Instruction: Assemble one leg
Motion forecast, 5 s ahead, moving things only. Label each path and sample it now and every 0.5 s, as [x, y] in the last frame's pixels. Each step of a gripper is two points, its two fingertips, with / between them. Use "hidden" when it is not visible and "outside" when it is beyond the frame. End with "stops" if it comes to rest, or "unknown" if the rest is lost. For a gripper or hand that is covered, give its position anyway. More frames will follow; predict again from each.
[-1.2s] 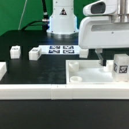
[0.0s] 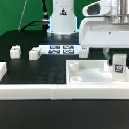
white table leg with tags: [119, 68] [120, 67] [120, 67] [120, 67] [120, 67] [120, 67] [119, 67] [118, 67] [117, 67] [110, 67] [107, 67]
white square tabletop: [98, 73] [98, 73] [98, 73] [97, 72] [97, 72] [97, 72] [96, 72] [96, 72] [95, 72] [88, 72] [86, 71]
gripper: [113, 65]/[126, 65] [116, 64]/[126, 66] [118, 64]/[124, 66] [117, 63]/[126, 67] [110, 64]/outside [107, 66]/outside [108, 67]/outside [115, 67]/[126, 66] [112, 66]/[124, 67] [104, 66]/[115, 68] [98, 65]/[116, 68]

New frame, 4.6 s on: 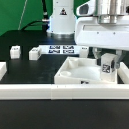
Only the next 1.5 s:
gripper: [102, 66]/[113, 68] [96, 65]/[117, 69] stops

